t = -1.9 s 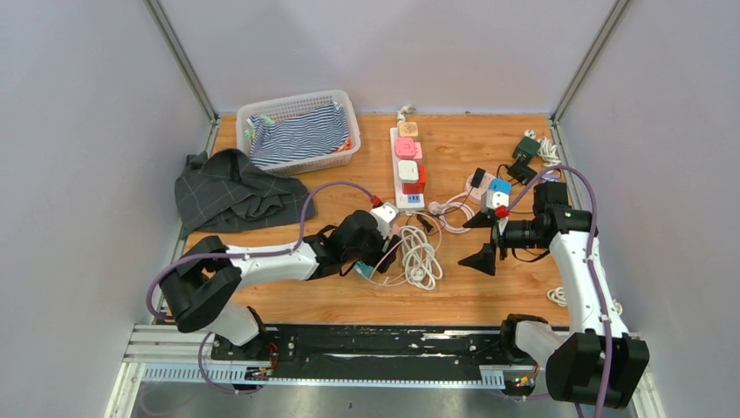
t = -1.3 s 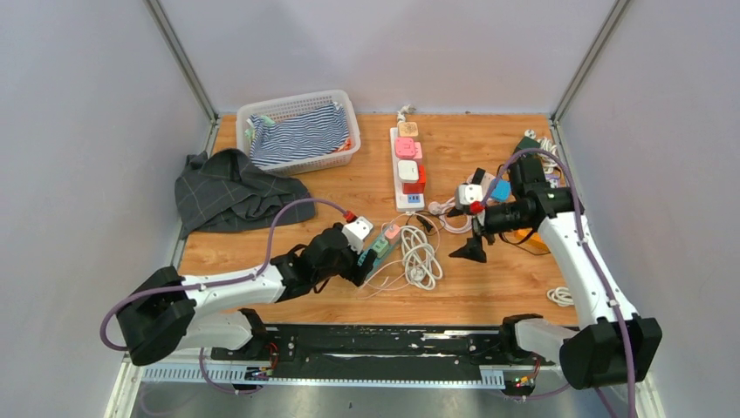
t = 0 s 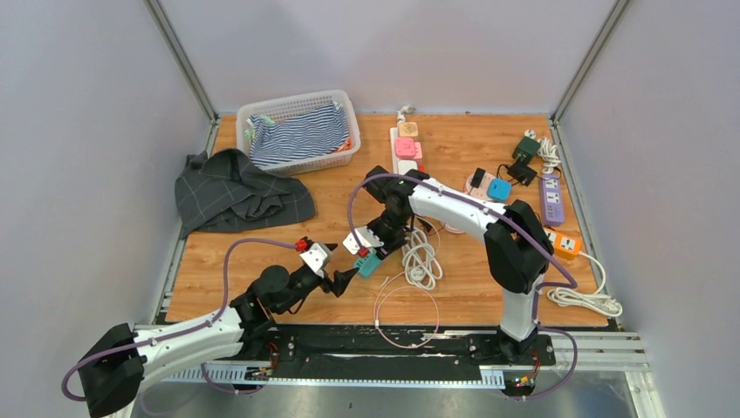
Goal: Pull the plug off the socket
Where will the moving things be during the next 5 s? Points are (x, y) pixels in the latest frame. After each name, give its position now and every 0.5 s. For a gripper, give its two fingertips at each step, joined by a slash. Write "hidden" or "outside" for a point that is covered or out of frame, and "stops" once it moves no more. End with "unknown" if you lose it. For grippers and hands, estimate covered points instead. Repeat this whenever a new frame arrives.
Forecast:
teal power strip: (379, 252) (382, 251) (388, 248) (392, 248) (396, 247) stops
robot's left gripper: (338, 245)/(359, 266) (353, 249)/(370, 274) (373, 244)/(386, 269) (378, 245)/(387, 264) (382, 245)/(390, 261) stops
robot's right gripper: (385, 255)/(374, 243) (388, 252)/(382, 244) (396, 248)/(391, 241) (400, 248)/(394, 240) stops

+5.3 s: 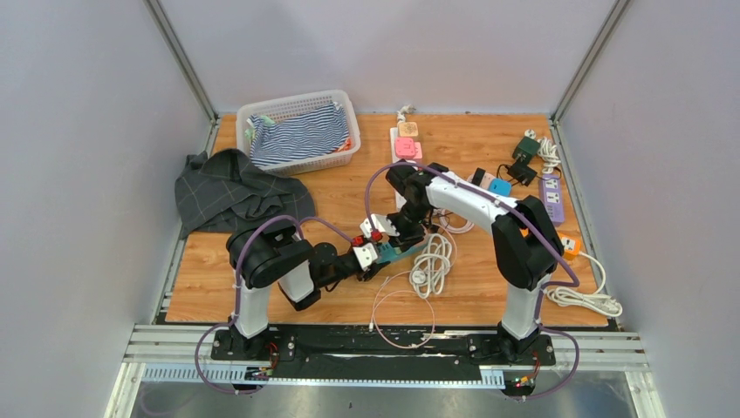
green plug: hidden hidden hidden hidden (392, 248) (389, 247) (388, 243) (385, 235) (377, 223) (361, 206) (340, 188)
robot's left gripper: (385, 247)/(392, 262) (384, 247)/(391, 262) (384, 247)/(391, 263) (384, 247)/(391, 263) (386, 249)/(392, 265) (386, 249)/(392, 264) (380, 237)/(394, 265) (372, 234)/(388, 264) (339, 219)/(361, 243) (335, 221)/(357, 242) (309, 222)/(336, 237)
robot's right gripper: (401, 252)/(396, 244) (401, 252)/(396, 244) (401, 252)/(396, 245) (400, 252)/(395, 245) (402, 254)/(397, 247) (393, 252)/(388, 244) (393, 249)/(388, 241) (395, 242)/(390, 234) (384, 232)/(381, 224) (363, 212)/(363, 204) (332, 188)/(336, 183)

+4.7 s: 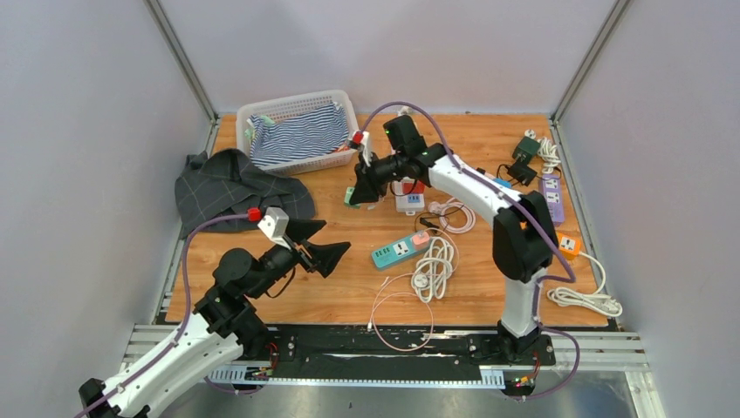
green plug: (350, 196) (331, 180) (332, 183) (334, 185) stops
robot's left gripper: (326, 221)/(349, 241) (303, 224)/(331, 238) (301, 226)/(330, 238) (301, 226)/(330, 238) (308, 228)/(335, 243) (329, 234)/(353, 251) (349, 231)/(372, 247) (389, 220)/(409, 245) (398, 221)/(416, 246) (400, 228)/(416, 252) (387, 232)/(400, 259)
robot's right gripper: (349, 201)/(351, 195) (328, 183)/(333, 180) (330, 182)/(336, 180) (328, 184)/(339, 179) (337, 180)/(351, 167) (380, 210)/(383, 183) (424, 221)/(429, 191) (442, 204)/(452, 180) (462, 197)/(475, 178) (458, 212)/(468, 189) (431, 237)/(427, 213)

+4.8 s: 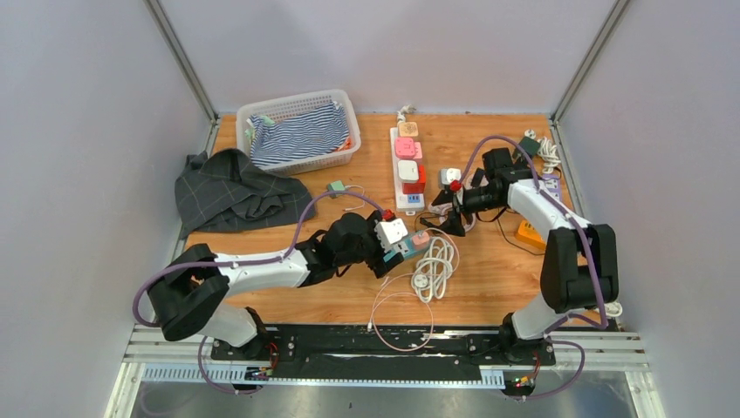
robot's left gripper: (389, 233)/(402, 260) (392, 235)/(403, 263) (391, 237)/(401, 266) (387, 243)/(396, 271) (391, 247)/(396, 262) stops
robot's right gripper: (433, 231)/(431, 205) (421, 246)/(416, 227) (421, 245)/(417, 236) stops

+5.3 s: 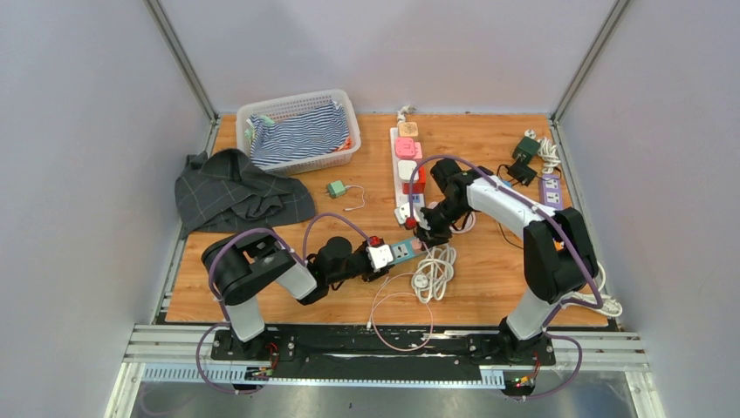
pink plug with thin cable: (417, 244) (418, 244) (419, 243) (420, 243) (416, 245) (418, 242) (418, 237) (413, 229) (404, 197) (376, 125) (360, 64)
robot's left gripper: (390, 249)/(395, 264) (390, 249)/(396, 264) (390, 249)/(396, 264) (390, 249)/(396, 264) (391, 249)/(396, 264) (391, 249)/(396, 264) (391, 249)/(396, 264) (389, 233)/(403, 263) (365, 221)/(388, 248) (332, 225)/(358, 245) (333, 236)/(360, 254)
robot's right gripper: (421, 249)/(417, 241) (425, 248)/(421, 240) (421, 250)/(417, 242) (425, 248)/(422, 240) (418, 252)/(413, 243) (422, 248)/(418, 240) (425, 247)/(421, 238) (417, 236)/(414, 227) (411, 215)/(410, 206) (373, 132)/(375, 121) (362, 63)/(369, 52)

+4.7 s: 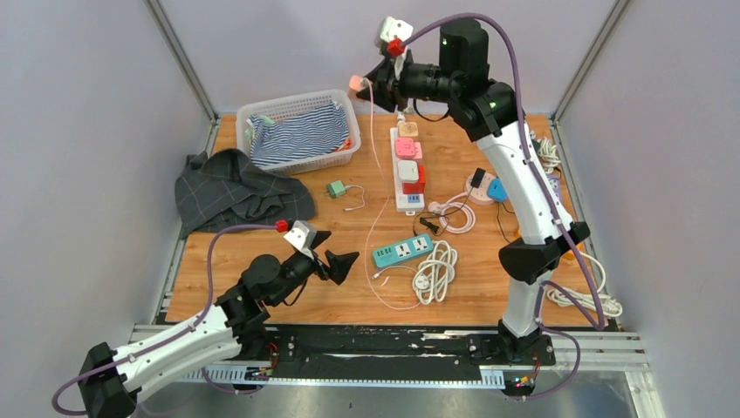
pink plug with thin cable: (357, 83) (360, 55) (356, 67) (356, 92) (361, 156) (354, 197) (355, 193) stops
robot's left gripper: (332, 232)/(358, 251) (343, 237)/(369, 253) (366, 255)/(384, 262) (346, 219)/(346, 219) (302, 187)/(302, 187) (281, 190)/(298, 186) (277, 182)/(309, 183) (330, 205)/(353, 220) (384, 230)/(403, 257) (401, 235)/(415, 258) (397, 242)/(405, 255)
robot's right gripper: (358, 92)/(362, 80) (359, 64)/(366, 54) (355, 73)/(362, 63) (356, 100)/(362, 91) (357, 164)/(360, 158) (344, 197)/(353, 185) (364, 180)/(374, 154) (399, 216)/(404, 188) (446, 221)/(455, 194) stops

